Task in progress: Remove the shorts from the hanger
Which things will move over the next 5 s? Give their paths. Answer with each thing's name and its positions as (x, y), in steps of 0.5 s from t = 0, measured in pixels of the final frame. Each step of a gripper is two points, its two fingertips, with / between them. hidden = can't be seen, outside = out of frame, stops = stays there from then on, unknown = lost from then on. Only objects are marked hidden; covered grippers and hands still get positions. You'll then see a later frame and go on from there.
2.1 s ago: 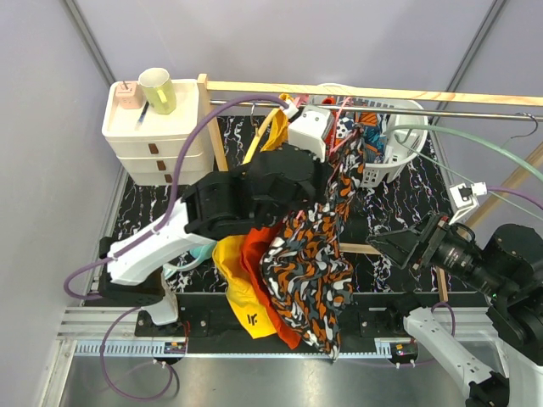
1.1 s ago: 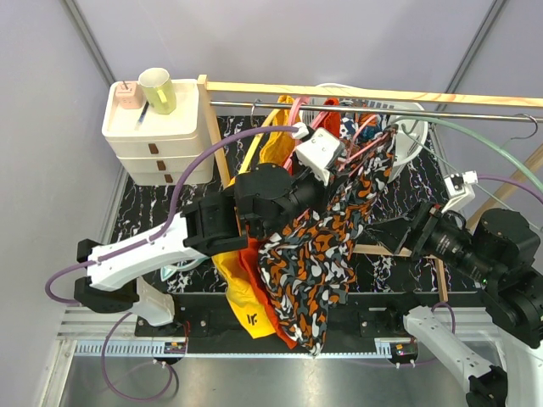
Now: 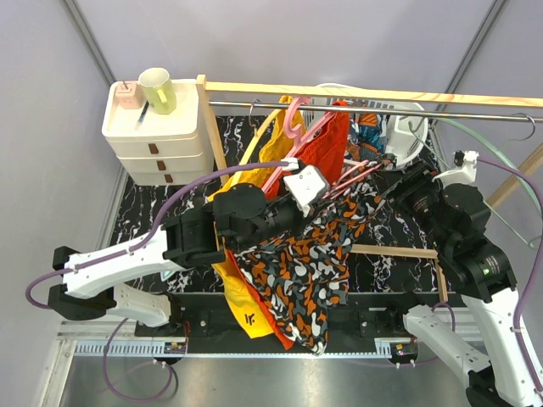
orange camouflage shorts: (309, 256) (307, 257) (313, 261) (314, 262) (315, 264) (324, 266) (335, 270) stops
thin pink wire hanger: (334, 192) (334, 197) (347, 187) (351, 171) (358, 163) (357, 165) (348, 180) (348, 183) (350, 186) (350, 188) (355, 184)
pale green hanger: (492, 174) (492, 174) (492, 179) (490, 179) (490, 175) (487, 170) (484, 166) (485, 167) (489, 171) (490, 178) (490, 181)
robot's left gripper: (331, 200)/(331, 200) (330, 208)/(330, 208) (320, 209)/(320, 210) (338, 188)/(338, 188) (354, 178)/(354, 178) (347, 170)/(347, 170) (343, 184)/(343, 184) (348, 181)/(348, 181) (354, 180)/(354, 180) (354, 183)/(354, 183) (329, 197)/(357, 203)
robot's right gripper: (374, 171)/(389, 182) (391, 176)/(391, 176) (403, 182)/(403, 182) (379, 196)/(379, 196) (379, 195)/(379, 195) (402, 203)/(402, 203) (365, 203)/(393, 214) (341, 234)/(357, 224) (333, 233)/(342, 224) (338, 228)/(338, 228) (342, 235)/(342, 235)

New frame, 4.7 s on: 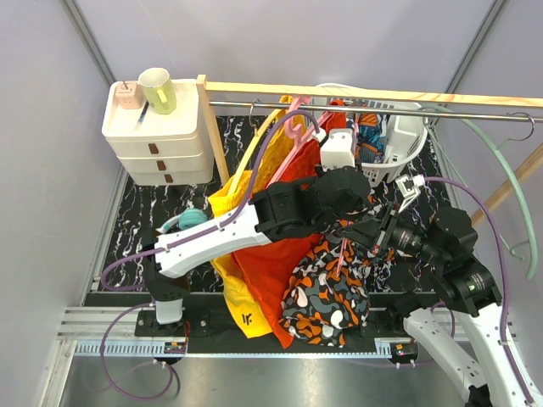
thin pink wire hanger: (350, 188) (358, 180) (367, 172) (371, 170) (376, 171) (381, 172) (373, 173) (372, 175) (376, 179) (391, 172) (418, 158)
pale green hanger: (490, 181) (491, 181) (492, 181) (490, 176) (486, 170) (482, 165) (481, 166) (481, 166) (482, 165) (484, 167) (487, 170)
robot's left gripper: (347, 185)/(360, 186) (328, 194)/(357, 206) (327, 198)/(349, 223) (326, 198)/(346, 226) (324, 194)/(344, 224) (321, 194)/(340, 223) (321, 193)/(340, 222) (320, 195)/(339, 223) (321, 195)/(341, 222) (324, 195)/(345, 222) (329, 194)/(350, 220)
robot's right gripper: (339, 229)/(339, 229) (345, 238)/(345, 238) (356, 226)/(356, 226) (351, 212)/(351, 212) (351, 206)/(351, 206) (360, 211)/(372, 212) (382, 210)/(396, 204) (359, 182)/(359, 182) (361, 160)/(361, 160) (372, 138)/(372, 138) (428, 132)/(428, 132)

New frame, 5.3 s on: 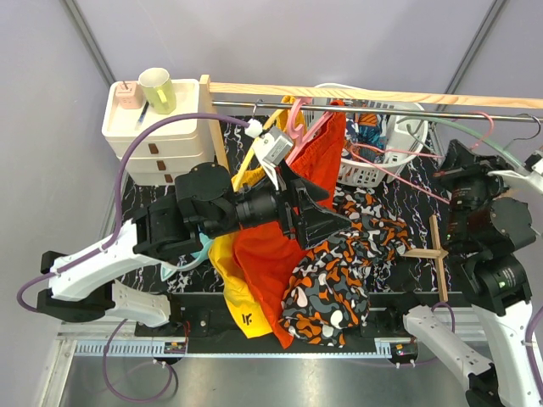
orange camouflage shorts: (338, 270) (338, 270) (338, 270) (338, 270) (338, 270) (338, 270) (335, 270) (331, 265) (325, 237) (324, 211) (328, 177)
thin pink wire hanger: (438, 170) (460, 170) (453, 170) (465, 179) (460, 176) (465, 188) (462, 179) (463, 186) (467, 183) (464, 182) (463, 176)
pale green hanger: (487, 170) (484, 166) (485, 168) (489, 170) (492, 174) (494, 179) (491, 182) stops
robot's left gripper: (330, 195)/(351, 220) (333, 199)/(355, 223) (330, 203)/(351, 227) (316, 203)/(336, 226) (315, 201)/(336, 225) (321, 204)/(343, 227) (316, 199)/(338, 223) (306, 192)/(328, 220) (299, 191)/(321, 220) (273, 182)/(296, 213) (241, 163)/(271, 194)
robot's right gripper: (456, 141)/(456, 141) (504, 163)/(504, 163) (434, 176)/(461, 173) (349, 227)/(373, 218) (331, 253)/(355, 264) (331, 244)/(347, 271) (326, 229)/(340, 254) (336, 242)/(336, 242) (330, 190)/(330, 190) (332, 161)/(332, 161) (343, 122)/(343, 122)

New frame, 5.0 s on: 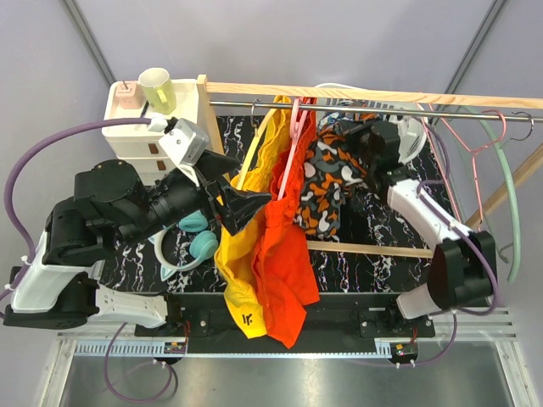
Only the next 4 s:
orange camouflage shorts: (327, 178) (345, 129) (351, 110) (355, 109) (358, 131) (358, 132) (360, 130) (365, 130) (365, 130)
thin pink wire hanger: (462, 176) (467, 176) (462, 172) (461, 170) (459, 181) (457, 175) (473, 184) (482, 191) (462, 168)
pale green hanger: (490, 184) (487, 180) (482, 179) (477, 178) (479, 183) (481, 182) (486, 182) (490, 180) (489, 171)
robot's left gripper: (241, 163)/(271, 194) (241, 160)/(275, 191) (241, 149)/(277, 181) (232, 144)/(269, 175) (225, 145)/(262, 175) (221, 157)/(254, 184) (224, 163)/(256, 188) (206, 168)/(235, 190) (178, 174)/(199, 188)
robot's right gripper: (343, 122)/(343, 122) (358, 72)/(358, 72) (358, 44)/(358, 44) (372, 62)/(372, 62) (367, 106)/(368, 107) (346, 108)/(361, 126) (336, 128)/(358, 148) (321, 173)/(344, 190) (330, 183)/(338, 198)

